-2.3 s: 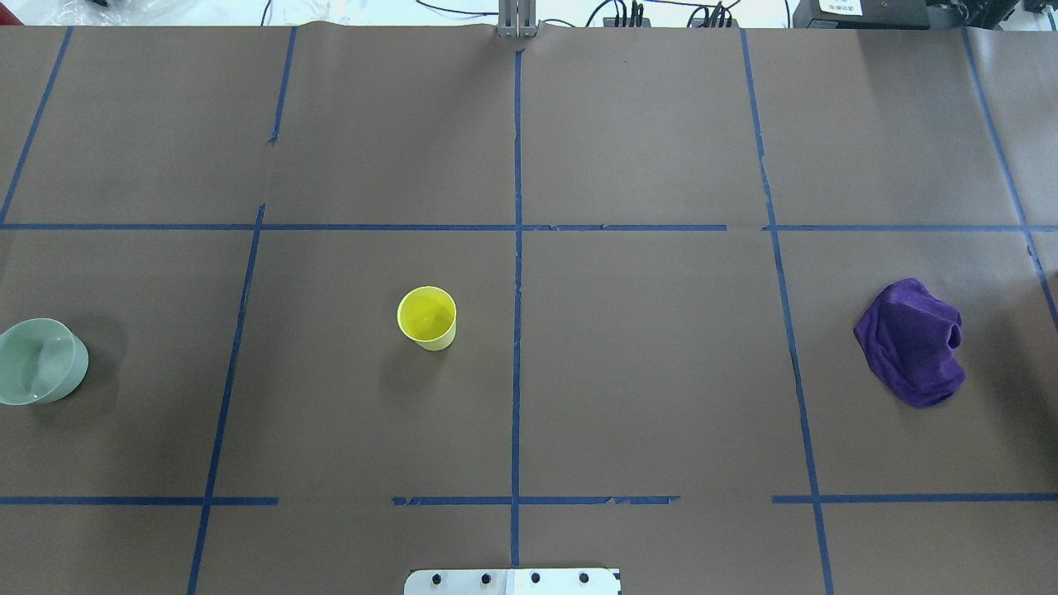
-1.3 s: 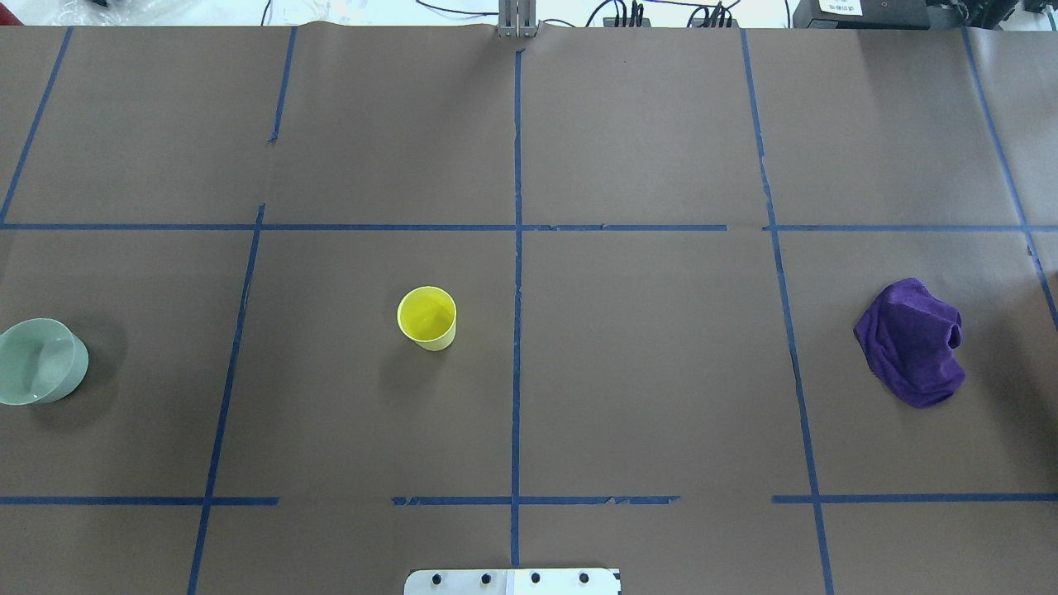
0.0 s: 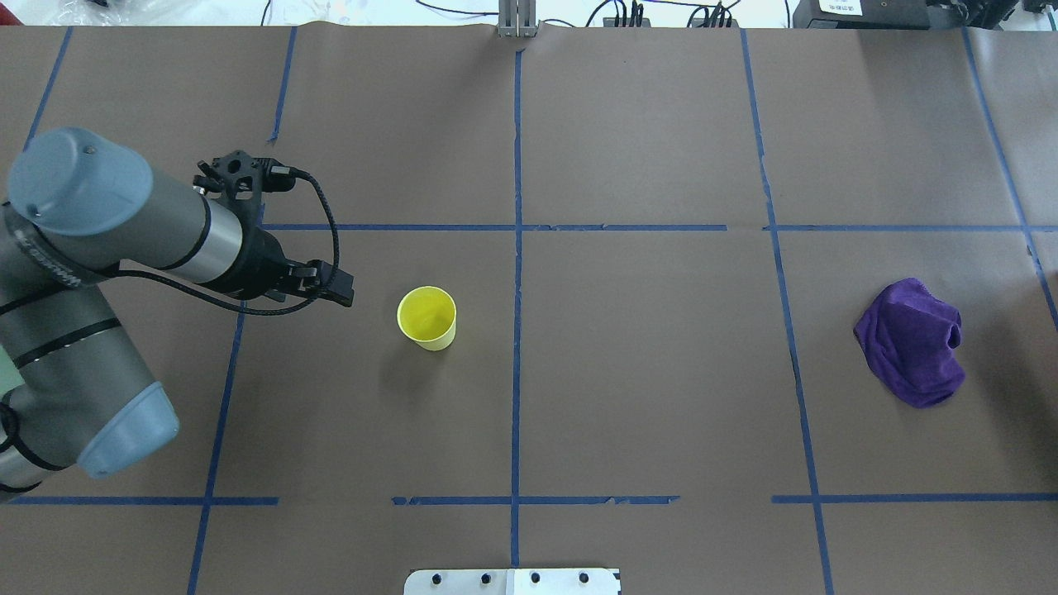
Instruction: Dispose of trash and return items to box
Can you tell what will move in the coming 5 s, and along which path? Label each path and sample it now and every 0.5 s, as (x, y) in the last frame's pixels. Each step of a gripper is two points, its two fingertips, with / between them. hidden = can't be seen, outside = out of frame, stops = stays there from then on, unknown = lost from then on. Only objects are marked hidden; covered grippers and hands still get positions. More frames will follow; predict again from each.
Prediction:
yellow cup: (426, 317) (426, 317) (428, 317) (425, 322) (403, 290) (323, 225) hidden hidden hidden hidden hidden
robot's left gripper: (284, 292)/(345, 297) (326, 305)/(387, 303) (357, 316)/(418, 315) (376, 331)/(417, 331) (399, 327)/(404, 327) (271, 207)/(275, 207) (17, 184)/(20, 185) outside outside outside outside
robot's right gripper: outside outside outside outside outside outside outside outside (1044, 225)/outside (1042, 232)/outside (1021, 240)/outside

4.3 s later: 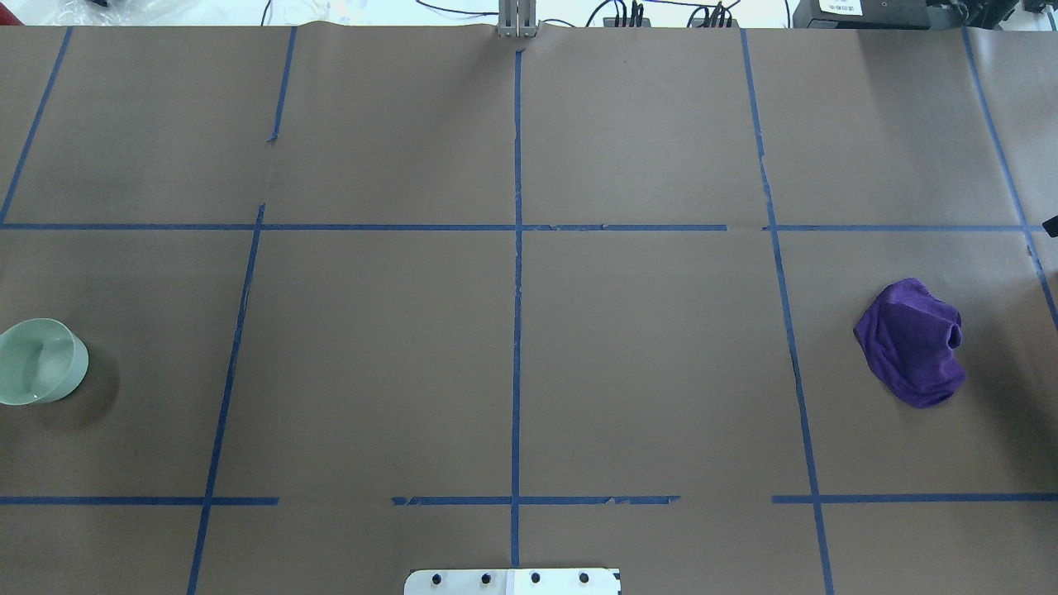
purple cloth: (911, 342) (911, 342) (911, 342) (911, 342) (911, 342) (911, 342) (927, 318) (955, 278) hidden hidden hidden
robot's left gripper: outside outside outside outside outside outside outside (39, 162)/(87, 151) (57, 175)/(108, 166) (33, 192)/(85, 186) (15, 232)/(73, 231)
robot's right gripper: (1045, 229)/outside (1034, 235)/outside (996, 245)/(1047, 231) (966, 276)/(1025, 273) (921, 306)/(984, 317) (904, 326)/(962, 340) (908, 322)/(929, 327) (989, 257)/(991, 258) outside outside outside

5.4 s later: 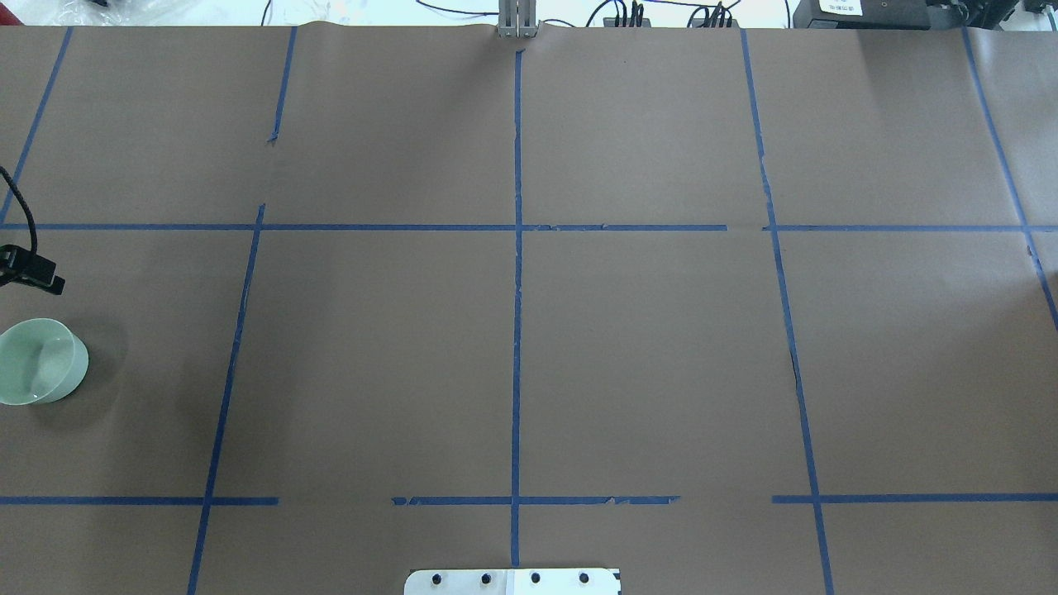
pale green bowl: (40, 362) (40, 362) (40, 362) (53, 354) (28, 329) hidden hidden hidden hidden hidden hidden
robot's left gripper: outside/(58, 286) (20, 331)/(79, 334) (61, 361)/(111, 365) (94, 359)/(98, 360) (54, 330)/(57, 330) outside outside outside outside outside outside
robot's right gripper: outside outside outside outside outside (1027, 171)/outside (989, 177)/(1046, 194) (994, 181)/(1052, 197) (995, 183)/(1053, 199) (1008, 197)/outside (1047, 219)/outside

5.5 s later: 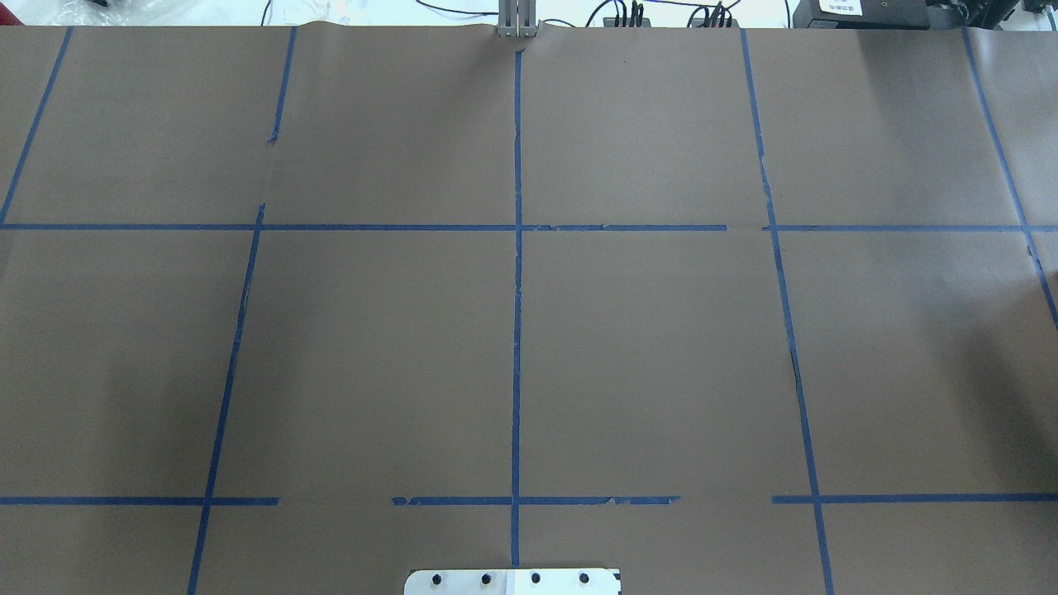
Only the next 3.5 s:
robot's right gripper: outside outside outside outside outside outside stops

